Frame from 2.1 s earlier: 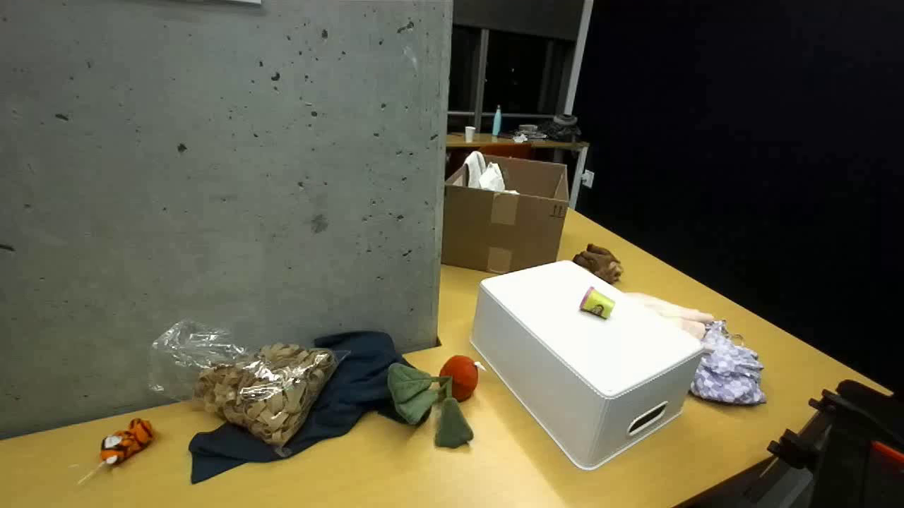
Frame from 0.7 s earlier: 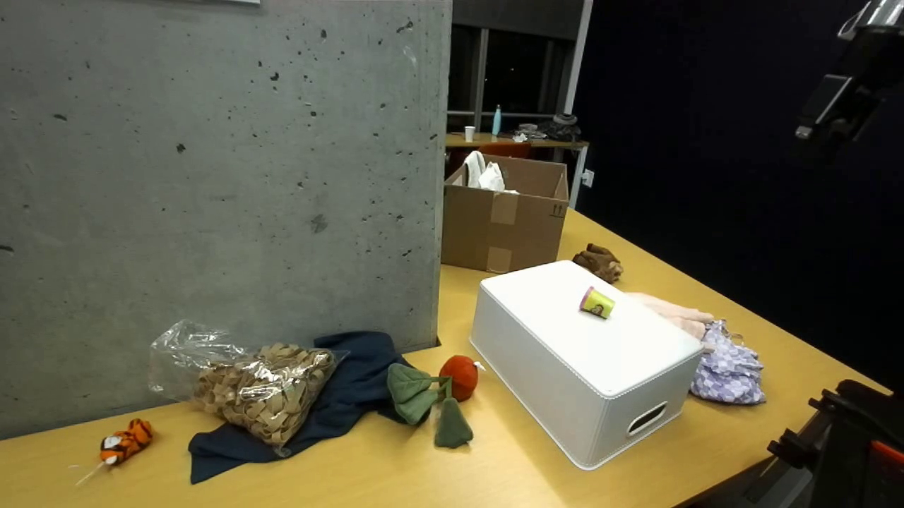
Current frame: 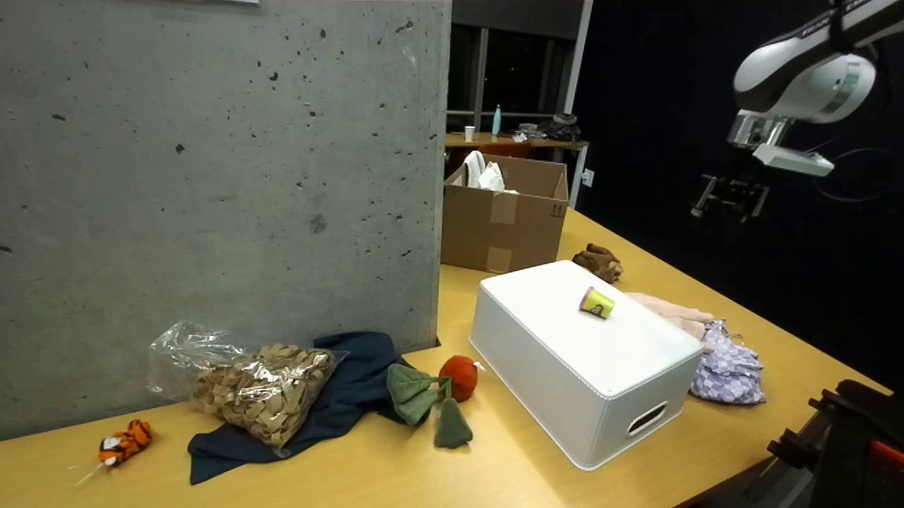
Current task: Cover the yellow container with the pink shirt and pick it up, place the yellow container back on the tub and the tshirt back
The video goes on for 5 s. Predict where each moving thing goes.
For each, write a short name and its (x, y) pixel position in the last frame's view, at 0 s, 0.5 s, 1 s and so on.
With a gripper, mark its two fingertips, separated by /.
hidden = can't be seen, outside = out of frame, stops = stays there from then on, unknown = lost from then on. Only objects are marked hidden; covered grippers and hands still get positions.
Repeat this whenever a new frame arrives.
pink shirt: (664, 317) (664, 317) (664, 317) (664, 317) (664, 317) (664, 317) (665, 318) (667, 320) (669, 318) (665, 304) (656, 285)
gripper: (730, 232)/(697, 228) (681, 259)/(648, 255) (661, 269)/(628, 265) (660, 286)/(626, 284) (667, 297)/(633, 296) (681, 298)/(646, 299) (703, 322)/(665, 325) (690, 323)/(674, 324) (680, 309)/(680, 309) (680, 272)/(679, 272) (663, 219)/(663, 219)

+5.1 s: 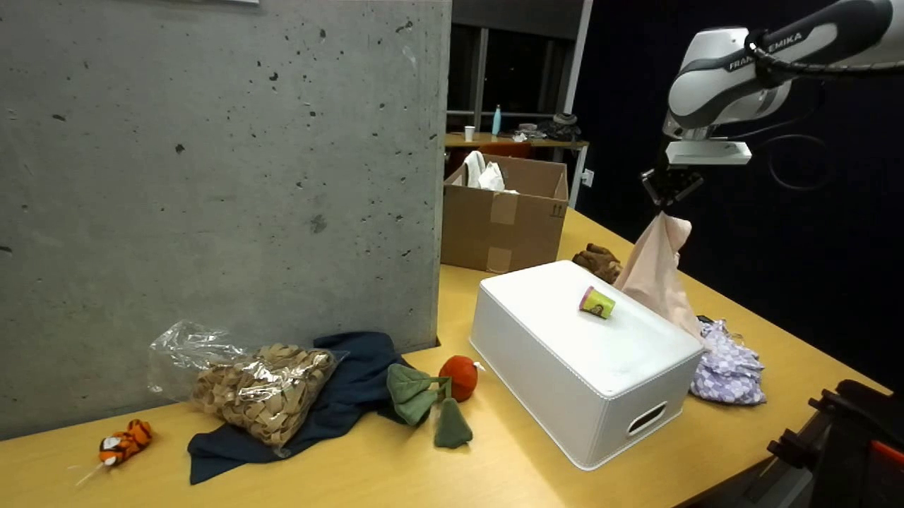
pink shirt: (655, 282) (641, 270) (629, 274) (625, 325) stops
gripper: (660, 214)/(660, 214) (642, 196)/(642, 196) (638, 213)/(637, 213) (643, 235)/(622, 247) (702, 209)/(657, 231) (711, 207)/(679, 221) (668, 234)/(652, 247) (646, 262)/(635, 276) (635, 283)/(622, 298) (626, 299)/(613, 314) (617, 306)/(604, 322)

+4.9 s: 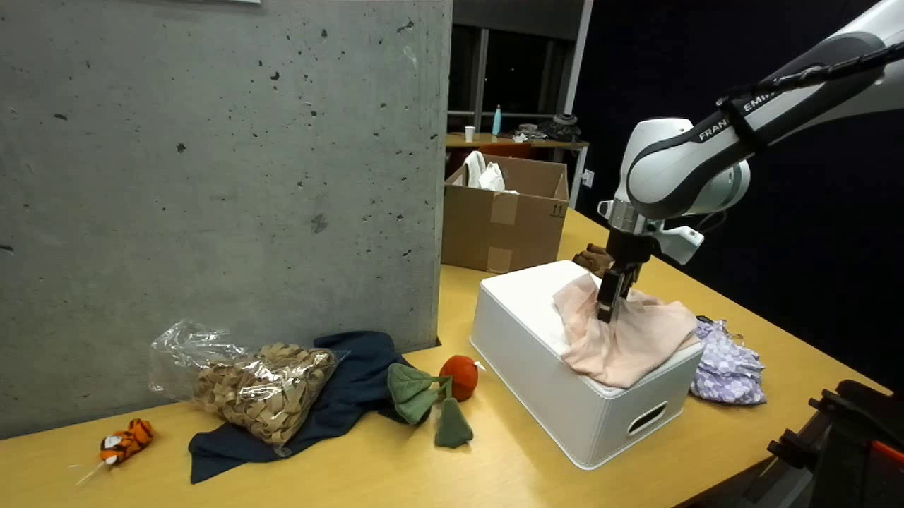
pink shirt: (623, 329) (622, 326) (618, 328) (614, 329) (615, 320) (618, 305) (623, 209) (669, 140) (678, 143) (665, 178) (649, 235)
gripper: (619, 303)/(605, 319) (611, 313)/(604, 322) (605, 314)/(598, 324) (602, 313)/(595, 323) (616, 306)/(609, 315) (616, 275)/(608, 284) (649, 173)/(639, 180) (697, 93)/(686, 98) (706, 95)/(695, 101) (694, 122)/(684, 129) (658, 199)/(650, 208)

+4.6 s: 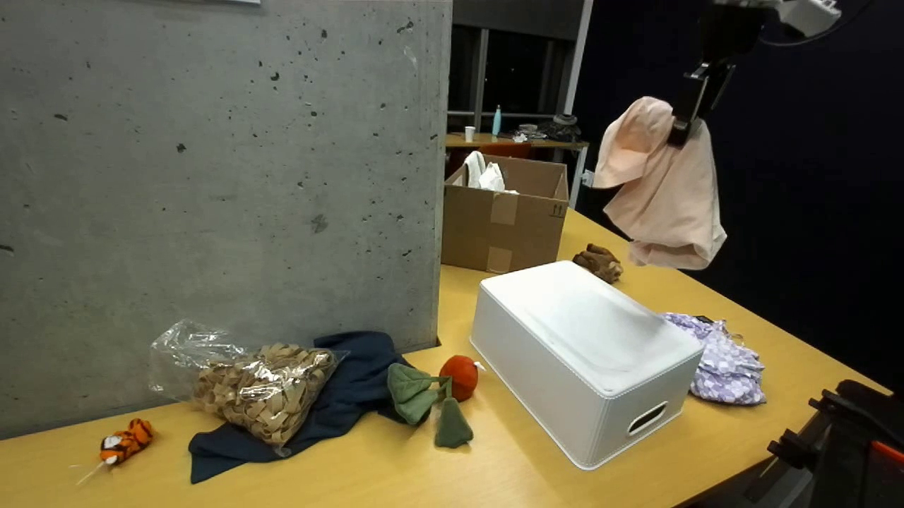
pink shirt: (662, 185) (646, 248) (629, 311) (627, 327) (627, 328) (628, 325) (630, 320) (633, 250) (653, 168) (668, 165) (670, 227)
gripper: (687, 134)/(677, 141) (654, 216)/(645, 225) (636, 278)/(629, 289) (626, 296)/(618, 307) (625, 285)/(611, 304) (634, 293)/(622, 309) (637, 293)/(634, 297) (648, 218)/(644, 221) (680, 103)/(675, 104) (702, 95)/(698, 96) (696, 186)/(692, 188)

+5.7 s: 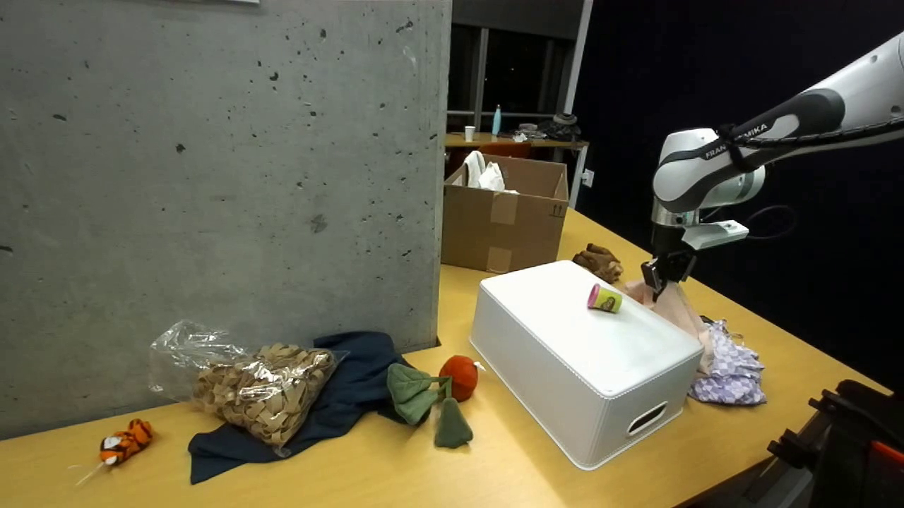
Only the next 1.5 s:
gripper: (668, 299)/(660, 302) (678, 257)/(654, 264) (664, 213)/(636, 220) (684, 207)/(655, 215)

